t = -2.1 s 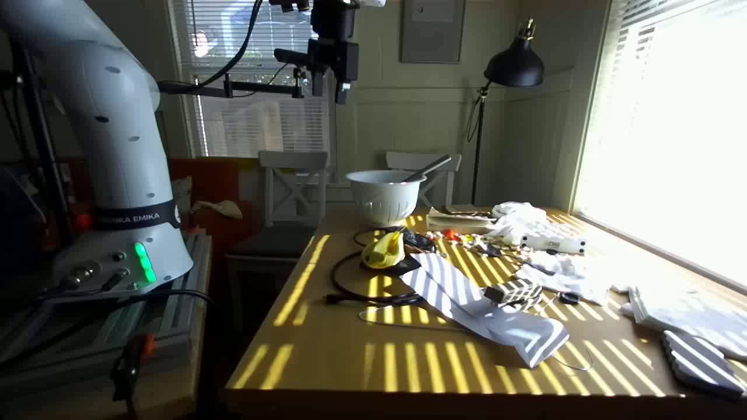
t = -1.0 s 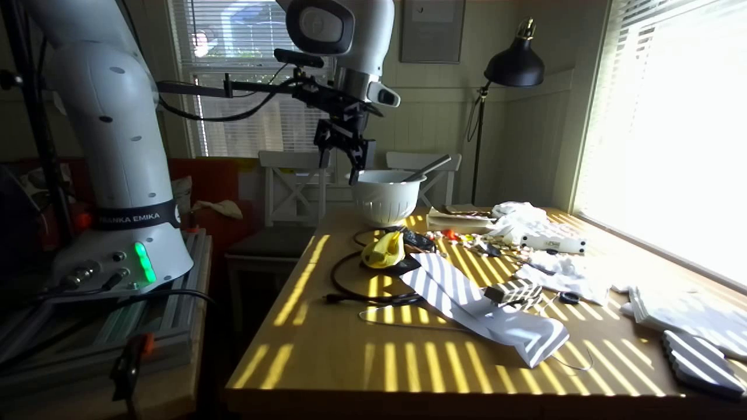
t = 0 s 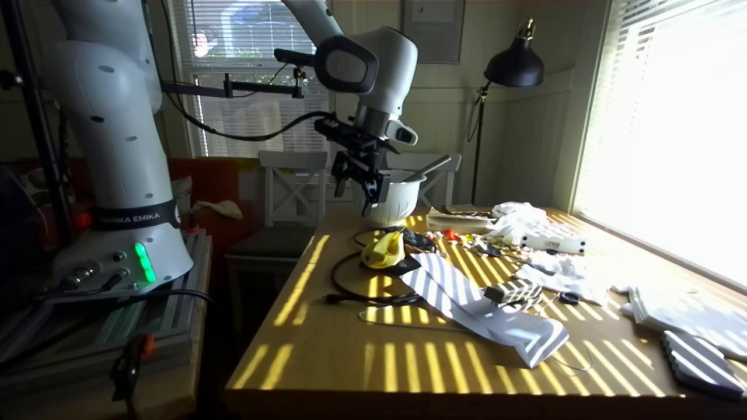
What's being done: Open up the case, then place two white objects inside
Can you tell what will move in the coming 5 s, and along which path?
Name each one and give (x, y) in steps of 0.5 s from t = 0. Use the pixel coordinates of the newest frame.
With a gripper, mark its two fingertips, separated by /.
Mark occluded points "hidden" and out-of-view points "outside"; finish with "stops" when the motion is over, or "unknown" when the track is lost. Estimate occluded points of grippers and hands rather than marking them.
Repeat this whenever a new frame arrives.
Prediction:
gripper: (364, 215)/(339, 198) (389, 231)/(365, 214) (390, 229)/(379, 217) (387, 221)/(383, 217) (384, 221)/(384, 221) (389, 237)/(389, 237) (394, 243)/(393, 243) (390, 252)/(390, 252) (407, 252)/(407, 252) (394, 256)/(393, 256) (385, 252)/(385, 251)

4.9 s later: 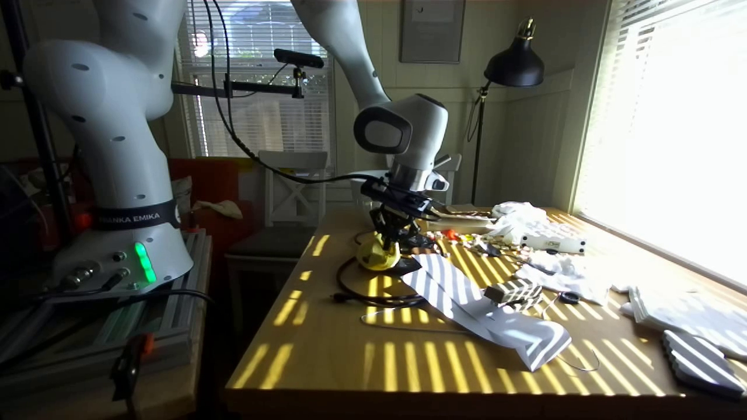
gripper: (387, 252)/(386, 252) (387, 253)/(378, 248) (403, 252)/(377, 238) (411, 249)/(380, 233) (449, 224)/(420, 212) (476, 232)/(450, 223) (473, 231)/(447, 221) (464, 236)/(440, 228) (463, 243)/(444, 236) stops

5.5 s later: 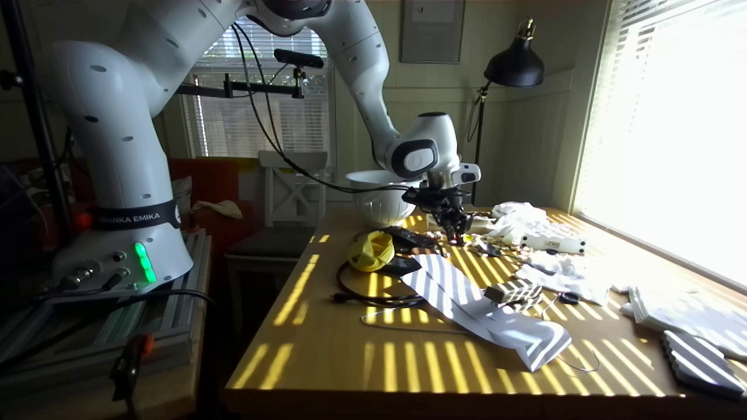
small white piece: (455, 241) (455, 238) (445, 215) (415, 202) (394, 215) (374, 229) (379, 239) (386, 247) (383, 251) hidden hidden
gripper: (460, 243)/(451, 240) (458, 241)/(453, 239) (450, 218)/(444, 215) (420, 204)/(414, 200) (387, 214)/(381, 209) (374, 233)/(368, 228) (381, 243)/(375, 239) (391, 252)/(383, 246) (397, 242)/(376, 226) (427, 219)/(403, 202) (450, 226)/(426, 213)

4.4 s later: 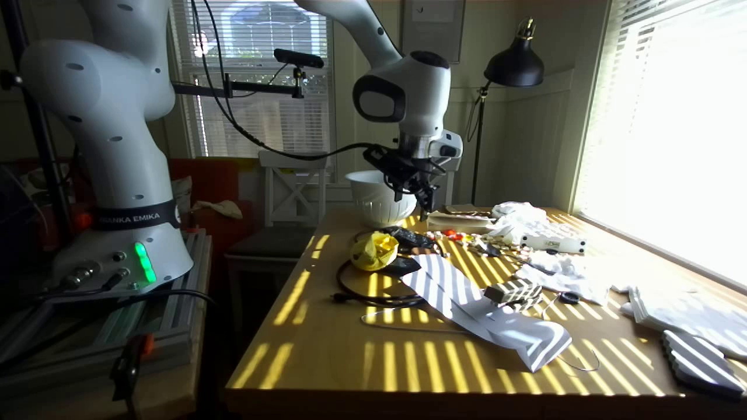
small white piece: (482, 239) (482, 239) (482, 239) (482, 239) (482, 239) (482, 239) (482, 239) (482, 239) (484, 234) (487, 220) (454, 203)
gripper: (421, 221)/(398, 203) (445, 224)/(421, 211) (469, 231)/(441, 220) (475, 230)/(447, 220) (489, 238)/(461, 229) (495, 233)/(469, 225) (498, 237)/(474, 230) (492, 240)/(477, 235) (487, 239)/(481, 237) (491, 222)/(485, 221) (460, 205)/(453, 203)

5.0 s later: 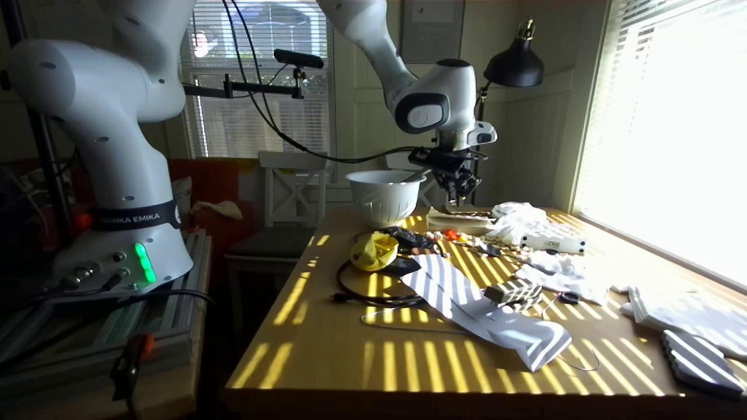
yellow fabric pouch: (375, 251) (375, 251) (375, 251) (375, 251) (375, 251) (375, 251) (372, 251) (364, 251) (358, 251) stops
small white piece: (454, 203) (410, 203) (388, 208) (374, 215) (376, 229) (382, 243) hidden hidden hidden hidden hidden
gripper: (460, 205)/(453, 203) (416, 207)/(410, 203) (377, 215)/(371, 210) (374, 218)/(367, 214) (383, 233)/(374, 231) (386, 249)/(378, 247) (383, 253)/(374, 250) (374, 246)/(350, 236) (378, 241)/(346, 226) (392, 243)/(359, 230) (379, 248)/(365, 242)

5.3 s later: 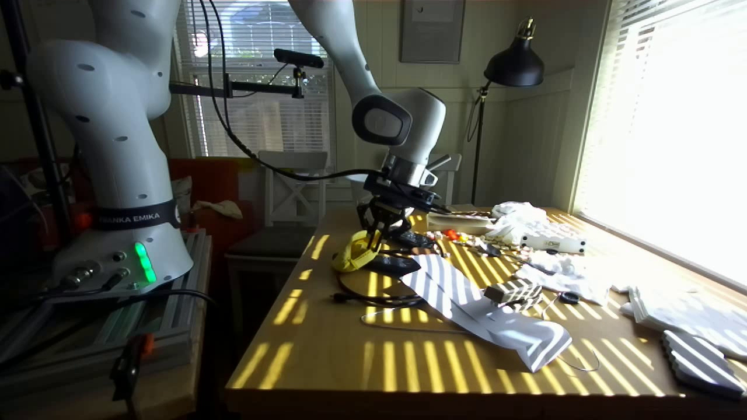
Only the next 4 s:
yellow fabric pouch: (357, 252) (357, 252) (367, 242) (378, 232) (379, 232) (372, 240) (372, 245) (377, 247) (383, 250)
gripper: (375, 251)/(369, 249) (386, 255)/(374, 252) (378, 250)/(377, 250) (388, 202)/(387, 201) (355, 203)/(354, 202) (358, 201)/(357, 201) (386, 243)/(385, 243) (401, 251)/(399, 250) (414, 231)/(392, 228)

